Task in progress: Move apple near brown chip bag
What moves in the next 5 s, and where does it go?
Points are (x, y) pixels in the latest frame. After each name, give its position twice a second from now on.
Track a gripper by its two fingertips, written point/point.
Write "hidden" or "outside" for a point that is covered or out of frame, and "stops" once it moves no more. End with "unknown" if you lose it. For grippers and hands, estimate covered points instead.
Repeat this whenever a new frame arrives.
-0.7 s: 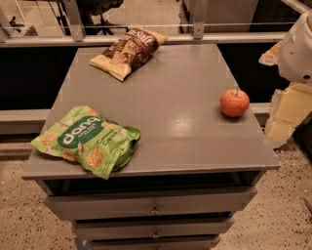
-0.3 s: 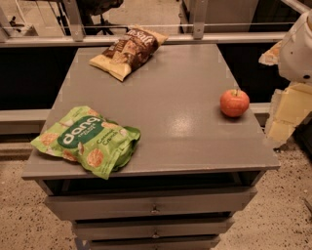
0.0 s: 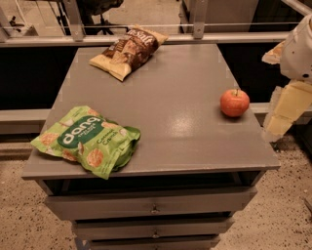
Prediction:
red apple: (234, 103) (234, 103) (234, 103) (234, 103) (234, 103) (234, 103) (234, 103) (236, 98) (237, 92) (234, 91) (229, 90)
robot gripper: (267, 139)/(264, 60) (262, 127)/(270, 58) (256, 120)/(273, 60) (249, 117)/(271, 66) (240, 119)/(262, 74) (231, 121)/(252, 82) (222, 122)/(237, 91) (225, 114)/(236, 88) (227, 105)/(235, 85) (224, 105)/(232, 84) (219, 104)/(228, 83)

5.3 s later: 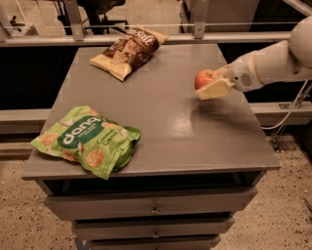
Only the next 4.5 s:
red apple: (208, 82) (177, 67) (156, 61) (141, 61) (136, 64) (137, 66) (137, 68) stops
robot gripper: (199, 96)/(207, 76) (169, 79)/(177, 62) (147, 73)/(155, 56) (134, 73)/(142, 56) (129, 77)/(136, 59) (129, 78)/(138, 61) (128, 81)/(138, 60) (129, 84)/(146, 56) (136, 83)/(154, 54) (167, 78)/(188, 47)

